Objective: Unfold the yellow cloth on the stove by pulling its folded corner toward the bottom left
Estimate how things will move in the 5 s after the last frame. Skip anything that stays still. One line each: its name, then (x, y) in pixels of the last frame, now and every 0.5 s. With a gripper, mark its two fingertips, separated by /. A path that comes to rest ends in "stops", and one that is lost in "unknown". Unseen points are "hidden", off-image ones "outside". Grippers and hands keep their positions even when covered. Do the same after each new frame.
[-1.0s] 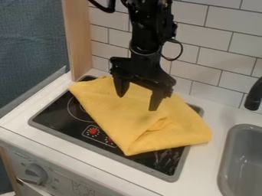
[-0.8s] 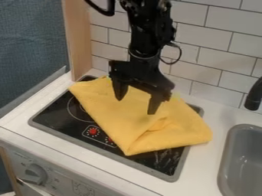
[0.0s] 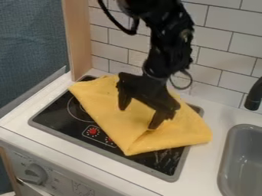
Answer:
yellow cloth: (140, 114) (140, 114) (140, 114) (140, 114) (141, 113) (142, 114) (137, 118) (134, 121) (134, 123) (134, 125) (133, 126)
black robot gripper: (122, 110)/(151, 128) (124, 116)/(153, 134) (127, 120)/(155, 139) (137, 124)/(149, 133) (136, 119)/(143, 124) (124, 112)/(133, 115) (105, 128)/(115, 128) (96, 144)/(107, 142) (92, 142)/(114, 139) (90, 136)/(124, 132) (87, 130)/(135, 125)

